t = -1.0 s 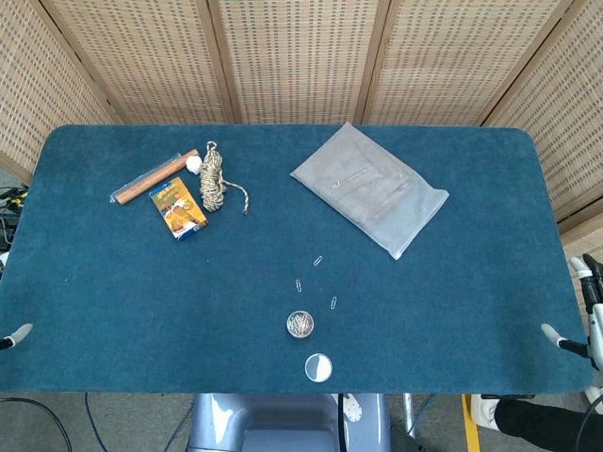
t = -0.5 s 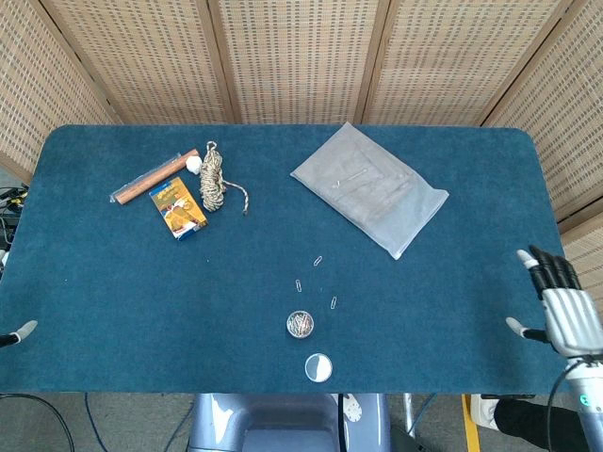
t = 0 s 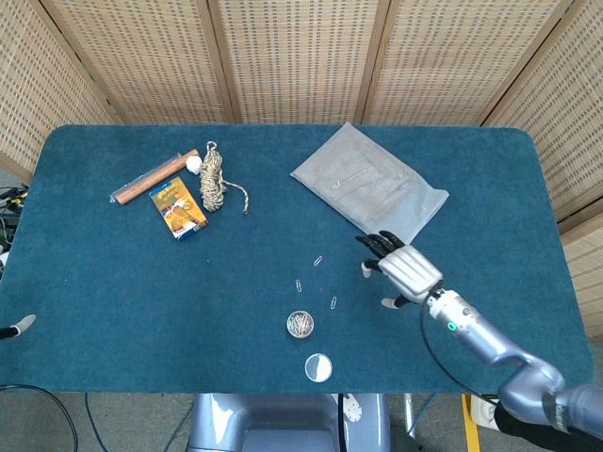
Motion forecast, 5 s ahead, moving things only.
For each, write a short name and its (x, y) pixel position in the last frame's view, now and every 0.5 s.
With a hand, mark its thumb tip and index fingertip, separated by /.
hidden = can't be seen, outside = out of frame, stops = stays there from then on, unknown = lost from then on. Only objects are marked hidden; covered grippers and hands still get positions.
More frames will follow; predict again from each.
silver paper clip: (334, 302) (334, 302) (334, 302) (334, 302) (335, 302) (337, 302) (323, 307) (302, 315) hidden hidden (300, 324)
right robot hand: (383, 301)/(367, 276) (354, 303)/(345, 288) (338, 306)/(333, 296) (333, 306)/(329, 299) (334, 305)/(331, 301) (336, 305)/(337, 302) (321, 308)/(324, 306) (296, 320)/(301, 317) (296, 325)/(289, 315) (316, 316)/(289, 284) (334, 304)/(302, 256)

